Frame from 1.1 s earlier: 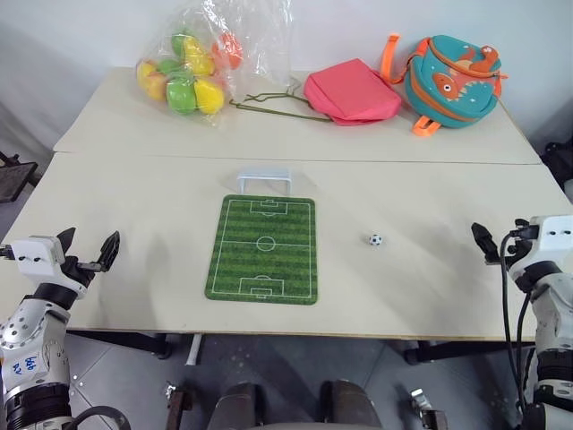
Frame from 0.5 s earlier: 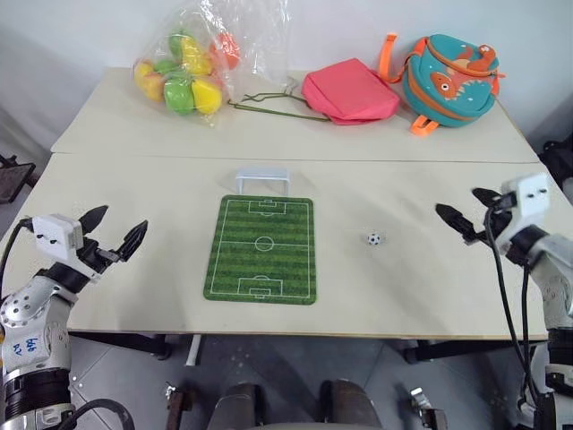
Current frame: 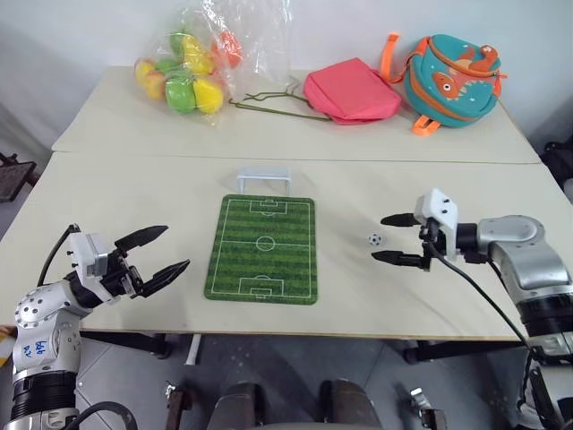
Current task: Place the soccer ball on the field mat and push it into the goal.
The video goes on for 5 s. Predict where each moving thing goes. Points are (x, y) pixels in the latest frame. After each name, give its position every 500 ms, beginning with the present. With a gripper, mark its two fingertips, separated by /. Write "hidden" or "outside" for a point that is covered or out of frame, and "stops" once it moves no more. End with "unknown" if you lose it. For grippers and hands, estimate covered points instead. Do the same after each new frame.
small black-and-white soccer ball: (375, 239) (374, 241) (326, 259) (261, 281) (255, 283) (256, 286) (256, 286) (256, 286) (255, 254) (254, 200) (256, 181)
left gripper: (168, 227)/(190, 260) (165, 234)/(187, 268) (162, 241)/(180, 278) (157, 253)/(170, 292) (153, 264)/(168, 303) (152, 258)/(169, 297) (155, 253)/(171, 292) (159, 256)/(172, 295) (161, 251)/(173, 290) (154, 238)/(170, 272) (135, 227)/(159, 250)
right gripper: (381, 221)/(371, 254) (368, 235)/(365, 255) (318, 254)/(318, 267) (253, 275)/(255, 290) (246, 276)/(248, 291) (244, 274)/(248, 295) (244, 276)/(246, 293) (250, 292)/(248, 297) (254, 252)/(254, 257) (288, 195)/(288, 208) (349, 213)/(343, 244)

